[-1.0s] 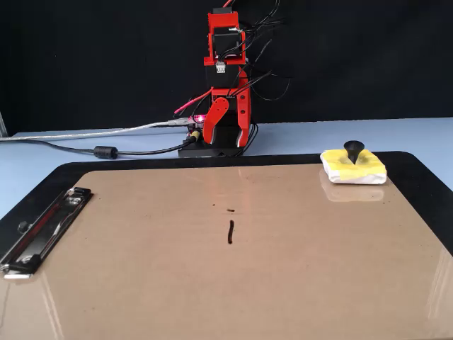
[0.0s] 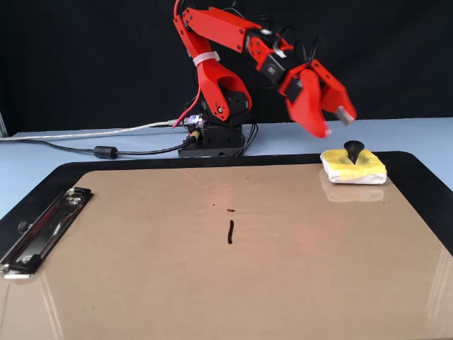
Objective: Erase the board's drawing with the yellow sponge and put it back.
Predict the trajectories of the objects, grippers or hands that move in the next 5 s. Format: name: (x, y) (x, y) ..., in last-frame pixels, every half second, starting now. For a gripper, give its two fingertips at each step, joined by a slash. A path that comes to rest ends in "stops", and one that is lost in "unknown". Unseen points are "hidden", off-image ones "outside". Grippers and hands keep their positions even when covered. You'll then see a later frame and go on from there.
yellow sponge with black knob: (353, 166) (353, 166) (353, 166) (348, 164) (333, 160) (232, 143) (225, 191) (224, 217) (237, 235) (259, 166) (234, 175)
red robot gripper: (325, 137)/(350, 123) (339, 152)/(359, 137) (346, 163)/(364, 147) (344, 164)/(361, 149) (330, 158)/(347, 146) (217, 139)/(244, 138) (211, 187)/(237, 186) (207, 211)/(236, 210) (220, 230)/(251, 229) (246, 165)/(274, 162) (221, 174)/(245, 173)

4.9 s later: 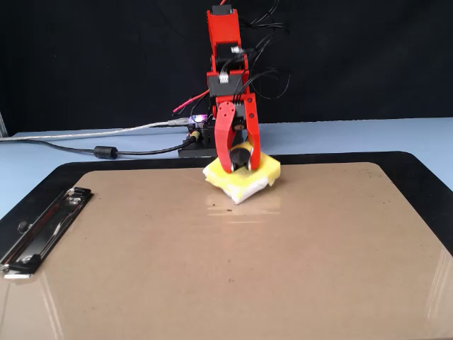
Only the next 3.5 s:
yellow sponge with black knob: (241, 171) (205, 191) (265, 179) (325, 167) (373, 159) (375, 164) (378, 170) (379, 173)
red robot gripper: (229, 171)/(253, 169) (190, 186)/(214, 187) (254, 176)/(276, 172) (319, 167)/(337, 157) (359, 159)/(376, 145) (300, 155)/(322, 146) (240, 151)/(269, 148) (205, 149)/(236, 149)

